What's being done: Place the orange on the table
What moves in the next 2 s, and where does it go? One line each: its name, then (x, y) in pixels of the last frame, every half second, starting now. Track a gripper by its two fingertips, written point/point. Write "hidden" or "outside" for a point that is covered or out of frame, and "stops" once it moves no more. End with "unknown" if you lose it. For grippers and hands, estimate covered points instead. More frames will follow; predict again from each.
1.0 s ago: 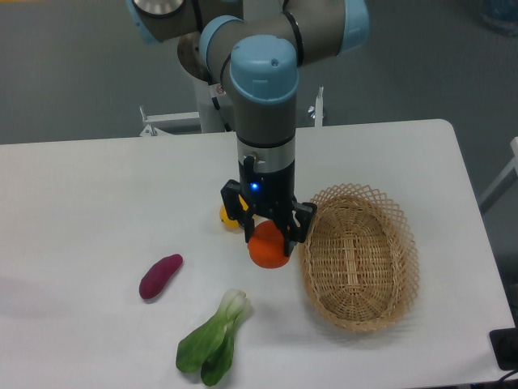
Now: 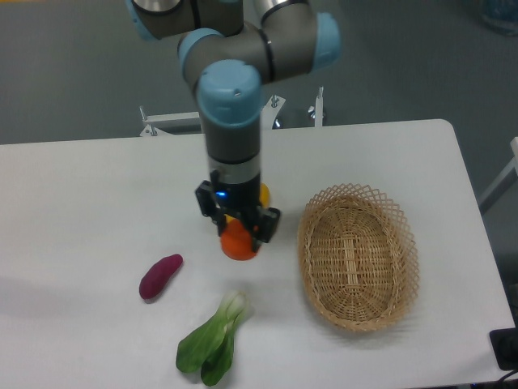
orange: (240, 240) (201, 228) (182, 221) stops
gripper: (262, 250)/(232, 238) (204, 237)/(182, 221) (185, 232)/(168, 213) (182, 234)/(163, 212) (184, 237)/(159, 207)

